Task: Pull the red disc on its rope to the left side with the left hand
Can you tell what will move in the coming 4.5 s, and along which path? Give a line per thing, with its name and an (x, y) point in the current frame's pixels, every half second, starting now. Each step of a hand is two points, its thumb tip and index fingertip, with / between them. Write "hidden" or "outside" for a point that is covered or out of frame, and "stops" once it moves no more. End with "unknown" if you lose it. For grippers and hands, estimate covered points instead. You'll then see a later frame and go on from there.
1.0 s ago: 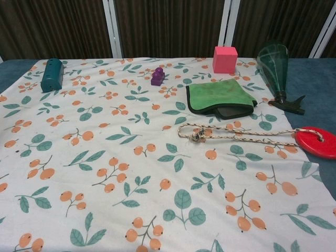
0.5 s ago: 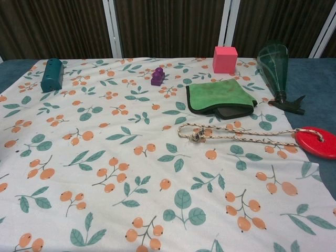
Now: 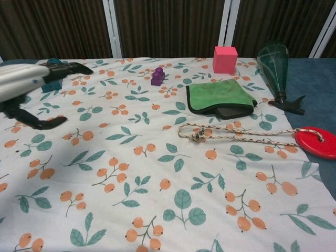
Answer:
red disc: (319, 142) (319, 142) (319, 142) (319, 142) (313, 142) (299, 142) (187, 133) (63, 128) (38, 127) (38, 127)
knotted beige rope: (237, 135) (237, 135) (237, 135) (237, 135) (232, 135) (217, 131) (109, 106) (26, 116) (13, 123) (18, 135)
five-fingered robot hand: (66, 119)/(92, 72) (152, 141)/(179, 102) (175, 149)/(202, 116) (173, 151)/(193, 131) (165, 145)/(178, 135) (150, 131)/(154, 127) (44, 91)/(48, 86) outside outside outside

